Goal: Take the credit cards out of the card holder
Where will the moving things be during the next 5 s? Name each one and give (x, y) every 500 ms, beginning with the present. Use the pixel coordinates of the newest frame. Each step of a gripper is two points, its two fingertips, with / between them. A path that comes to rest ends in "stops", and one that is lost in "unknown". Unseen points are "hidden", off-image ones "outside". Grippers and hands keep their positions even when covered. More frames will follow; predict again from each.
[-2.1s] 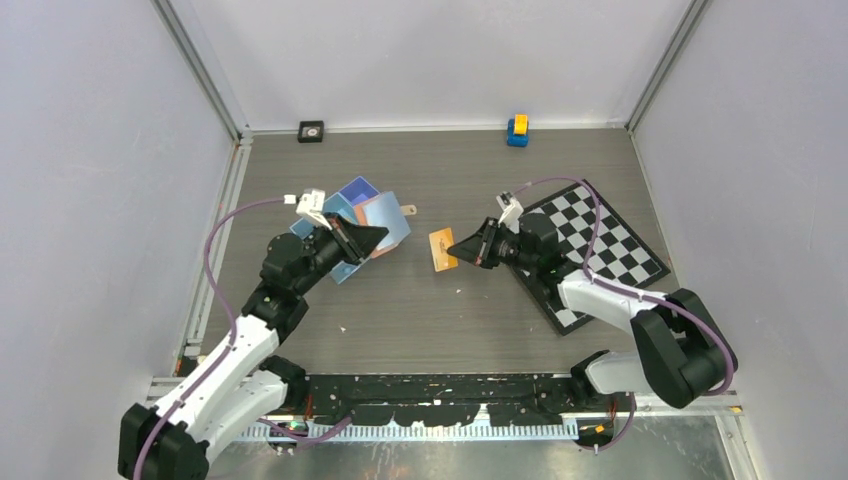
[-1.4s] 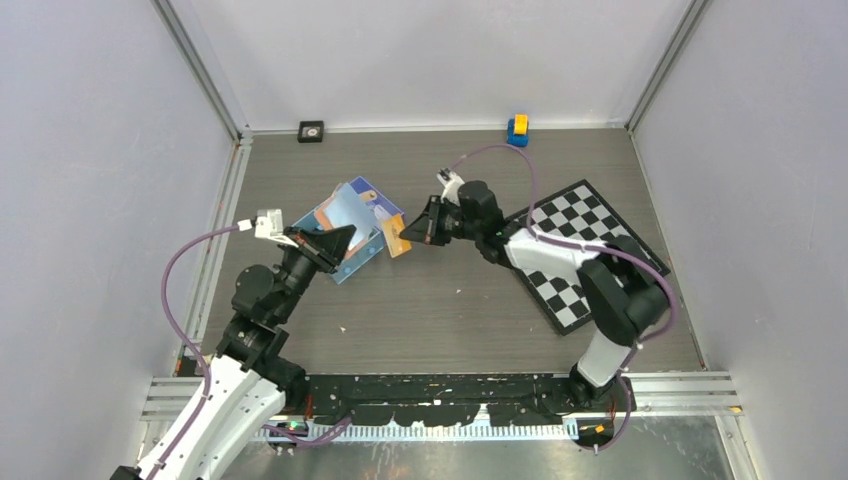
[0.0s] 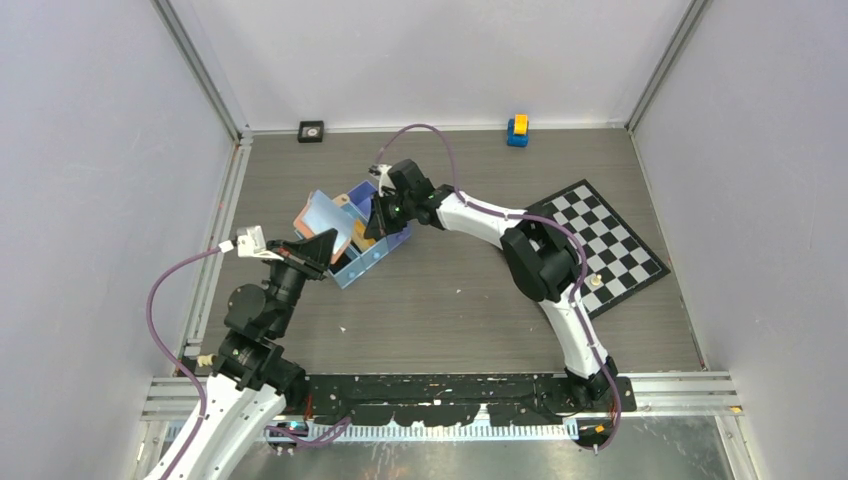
tan card holder with blue sleeves: (325, 223) (326, 223) (326, 224) (326, 224) (326, 224) (327, 225) (329, 226) (332, 228) (337, 229) (355, 230) (386, 232)
orange credit card: (363, 235) (364, 240) (365, 240) (366, 241) (366, 241) (366, 241) (375, 231) (388, 212) (379, 218) (371, 223) hidden
blue three-compartment tray: (356, 233) (360, 237) (360, 237) (360, 237) (360, 237) (360, 237) (370, 228) (387, 210) (378, 215) (370, 220) (370, 220)
robot's left gripper: (332, 228)/(333, 228) (332, 229)/(333, 229) (332, 229)/(333, 229) (332, 229)/(333, 229) (332, 230)/(334, 229) (334, 230)/(335, 230) (336, 230)/(337, 230) (339, 231)/(340, 231) (343, 231)/(345, 231) (357, 233)/(358, 233) (389, 236)/(390, 236)
robot's right gripper: (366, 238)/(366, 238) (368, 243)/(368, 243) (367, 243)/(371, 243) (368, 238)/(378, 236) (381, 224)/(400, 221) (398, 217)/(418, 213) (409, 220)/(412, 220) (433, 210)/(436, 210) (425, 215)/(428, 214) (409, 218)/(429, 214) (427, 213)/(454, 214)

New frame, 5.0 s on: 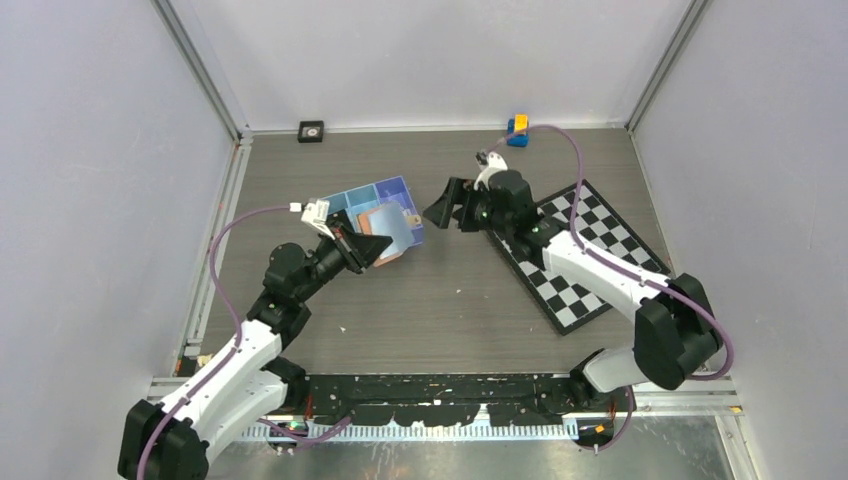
tan card holder with blue sleeves: (386, 232) (401, 225) (405, 223) (403, 223) (404, 221) (402, 228) (400, 241) (395, 254) (392, 256) stops
robot's left gripper: (389, 236)/(389, 237) (405, 232)/(405, 232) (405, 229)/(406, 230) (404, 229)/(404, 229) (396, 232)/(397, 233) (396, 236)/(397, 236) (391, 237)/(409, 237) (387, 238)/(409, 234) (380, 235)/(399, 231) stops
robot's right gripper: (427, 212)/(454, 213) (439, 205)/(447, 216) (438, 197)/(436, 207) (427, 206)/(425, 212) (429, 207)/(429, 209) (426, 217)/(427, 219) (416, 228)/(418, 229) (409, 237)/(410, 237) (406, 240)/(408, 240) stops

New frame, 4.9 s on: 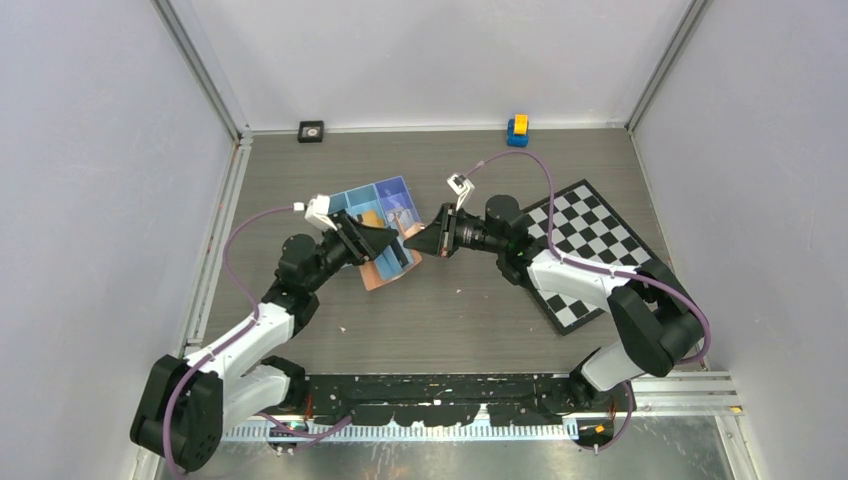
tan card holder with blue sleeves: (390, 259) (390, 260) (390, 261) (402, 240) (402, 229) (406, 230) (412, 233) (418, 234) (421, 231) stops
black credit card: hidden hidden hidden (388, 239) (388, 232) (392, 232) (397, 233) (402, 234) (405, 231) stops
dark grey credit card: (400, 252) (401, 253) (400, 255) (411, 234) (415, 226) (420, 228) (426, 232) (433, 234) (437, 231) stops
robot's left gripper: (383, 234)/(395, 231) (381, 234)/(394, 231) (380, 235)/(396, 232) (381, 236)/(397, 233) (386, 235)/(392, 234) (388, 235)/(389, 235) (389, 238)/(390, 238) (402, 239)/(403, 238) (404, 235)/(405, 235) (405, 231)/(406, 231) (403, 226)/(404, 226)
robot's right gripper: (404, 244)/(405, 243) (399, 255)/(407, 251) (403, 253)/(406, 253) (415, 238)/(417, 238) (423, 229)/(424, 229) (428, 223)/(441, 228) (430, 223)/(437, 223) (414, 235)/(419, 237) (415, 234)/(419, 235) (416, 229)/(416, 229) (416, 227)/(416, 227)

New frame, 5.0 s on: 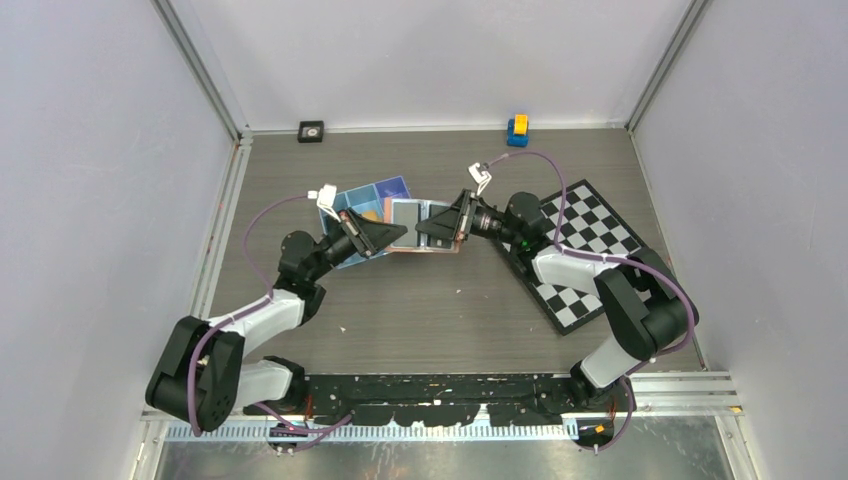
tan card holder with blue sleeves: (423, 225) (412, 229) (398, 225) (371, 224) (326, 221) (318, 223) (314, 224) (314, 224) (320, 224) (353, 223) (369, 221)
black credit card: (405, 224) (403, 228) (405, 225) (411, 229) (379, 231) (363, 227) (353, 226) (349, 227) (343, 229) hidden (341, 229)
dark grey credit card: (439, 225) (429, 231) (416, 228) (387, 224) (343, 216) (336, 218) (333, 219) (333, 219) (338, 219) (370, 221) (389, 221)
robot's left gripper: (404, 227)/(405, 226) (397, 230)/(397, 229) (387, 225)/(388, 225) (363, 225)/(364, 225) (318, 227)/(320, 227) (306, 230)/(307, 230) (306, 231)/(308, 230) (306, 231)/(308, 230) (312, 229)/(314, 228) (343, 225)/(344, 225) (359, 222)/(360, 222)
robot's right gripper: (416, 227)/(416, 227) (415, 230)/(415, 230) (417, 227)/(417, 227) (422, 231)/(422, 231) (388, 230)/(388, 230) (361, 221)/(361, 221) (355, 225)/(355, 225) (346, 228)/(347, 228) (361, 231)/(374, 232) (413, 234)/(438, 234) (406, 230)/(419, 229)

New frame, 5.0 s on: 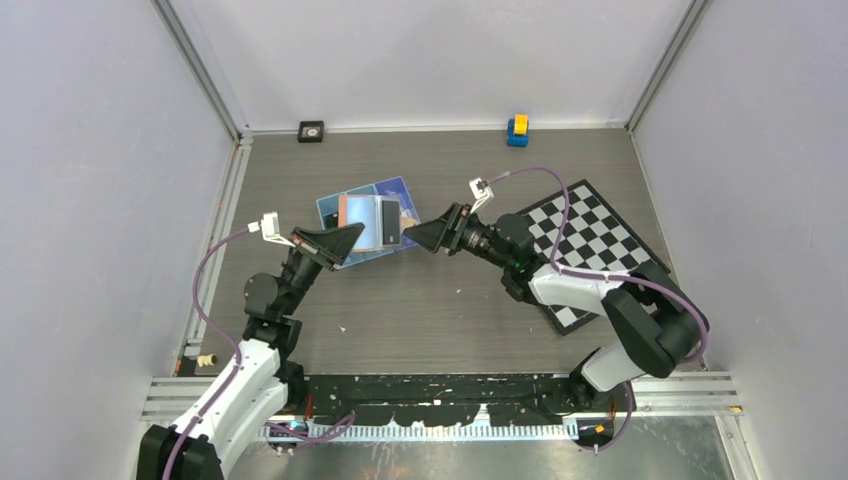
tan card holder with blue sleeves: (370, 221) (379, 221) (382, 220) (385, 223) (393, 218) (400, 226) (397, 226) (395, 224) (395, 224) (394, 221) (391, 215)
dark grey credit card: (390, 221) (399, 222) (399, 220) (402, 223) (410, 218) (417, 223) (413, 223) (411, 222) (411, 221) (411, 219) (410, 214)
robot's left gripper: (359, 222)/(360, 222) (368, 221)/(368, 221) (366, 222)/(366, 222) (369, 224)/(370, 224) (352, 226)/(359, 222) (364, 225)/(369, 224) (398, 233)/(401, 231) (398, 232)/(403, 230) (396, 233)/(402, 230) (397, 227)/(400, 226) (396, 220)/(397, 220)
robot's right gripper: (406, 230)/(419, 229) (403, 231)/(411, 231) (409, 229)/(411, 229) (408, 231)/(409, 232) (416, 225)/(417, 226) (424, 232)/(425, 232) (420, 232)/(421, 232) (417, 230)/(418, 230) (417, 231)/(417, 231) (416, 228)/(416, 228) (415, 223)/(415, 223)

